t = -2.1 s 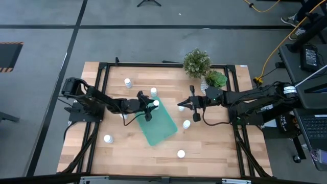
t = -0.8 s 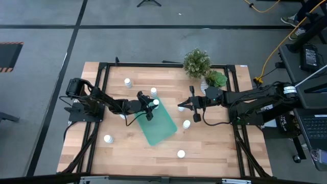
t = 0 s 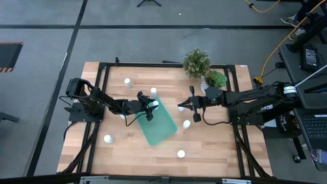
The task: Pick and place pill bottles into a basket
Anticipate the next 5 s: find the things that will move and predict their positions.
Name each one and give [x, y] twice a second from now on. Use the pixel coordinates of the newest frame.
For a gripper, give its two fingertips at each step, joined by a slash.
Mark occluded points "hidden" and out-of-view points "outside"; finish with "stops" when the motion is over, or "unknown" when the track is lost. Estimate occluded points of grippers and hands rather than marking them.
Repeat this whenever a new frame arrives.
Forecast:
robot's left gripper: [156, 101]/[158, 106] [157, 102]/[159, 107] [153, 101]/[154, 107] [146, 117]/[145, 124] [145, 117]/[144, 124] [145, 115]/[145, 121] [145, 115]/[145, 116] [145, 113]/[145, 113] [143, 109]/[143, 109] stops
robot's right gripper: [178, 106]/[178, 106] [178, 106]/[178, 105] [178, 106]/[178, 105] [178, 106]/[178, 105] [178, 106]/[178, 105] [178, 110]/[178, 110] [186, 121]/[186, 120] [190, 119]/[190, 119] [191, 121]/[191, 121] [190, 125]/[191, 118] [188, 128]/[189, 117]

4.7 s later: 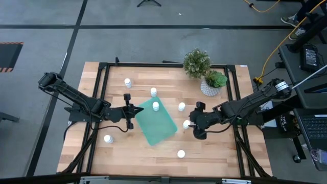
white pill bottle: [186, 124] [186, 124] [186, 124] hidden hidden hidden [183, 118] [175, 114] [166, 111] [156, 109] [148, 108]
robot's left gripper: [144, 109]/[144, 109] [144, 109]/[144, 109] [144, 109]/[144, 109] [144, 109]/[144, 109] [144, 109]/[144, 109] [144, 109]/[144, 109] [143, 108]/[143, 109] [137, 106]/[137, 106] [135, 105]/[135, 105] stops
robot's right gripper: [189, 126]/[189, 117] [188, 129]/[189, 118] [188, 129]/[189, 119] [187, 130]/[188, 120] [186, 130]/[187, 121] [187, 128]/[187, 123] [185, 117]/[186, 112] [178, 114]/[178, 108] [167, 116]/[166, 110] [156, 114]/[154, 109] [150, 111]/[148, 106]

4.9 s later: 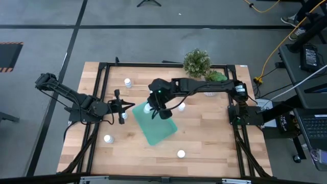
robot's left gripper: [135, 104]/[135, 104] [135, 104]/[135, 105] [135, 105]/[135, 105] [135, 105]/[135, 105] [135, 105]/[135, 105] [135, 105]/[135, 105] [135, 105]/[135, 105] [135, 105]/[135, 105] [135, 106]/[135, 106] [134, 112]/[134, 112] [133, 114]/[133, 114]
robot's right gripper: [151, 110]/[149, 105] [150, 111]/[148, 107] [150, 110]/[148, 105] [151, 111]/[149, 106] [151, 111]/[149, 107] [151, 111]/[148, 105] [151, 112]/[149, 106] [150, 109]/[148, 103] [150, 104]/[149, 103] [146, 107]/[146, 107] [143, 109]/[143, 109]

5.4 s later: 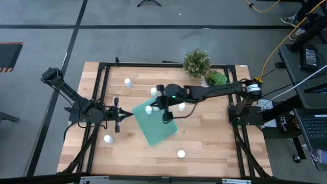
robot's left gripper: [133, 114]/[133, 115] [133, 113]/[133, 113] [133, 106]/[134, 114] [133, 103]/[135, 113] [130, 105]/[133, 115] [119, 109]/[122, 117] [118, 109]/[121, 117] [119, 110]/[121, 118] [120, 111]/[123, 118] stops
robot's right gripper: [151, 106]/[151, 106] [169, 106]/[169, 106] [173, 105]/[173, 104] stops

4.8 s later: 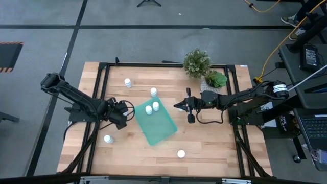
white pill bottle: [125, 113] [125, 113] [125, 113] [125, 113] [125, 113] [124, 113] [127, 113] [136, 112] [140, 112] [141, 112] hidden
robot's left gripper: [122, 110]/[125, 117] [122, 111]/[124, 117] [122, 111]/[124, 116] [122, 111]/[124, 115] [123, 113]/[125, 117] [122, 109]/[123, 114] [125, 107]/[127, 112] [135, 107]/[135, 113] [139, 108]/[140, 113] [141, 110]/[141, 115] [142, 110]/[142, 115]

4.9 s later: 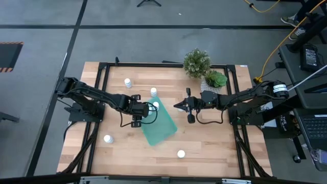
robot's left gripper: [142, 110]/[142, 115] [142, 110]/[142, 115] [142, 109]/[142, 115] [142, 108]/[142, 115] [139, 108]/[139, 115] [134, 106]/[134, 112] [127, 114]/[126, 120] [123, 127]/[120, 130] [121, 131]/[119, 133] [119, 134]/[116, 136] [113, 135]/[112, 136]

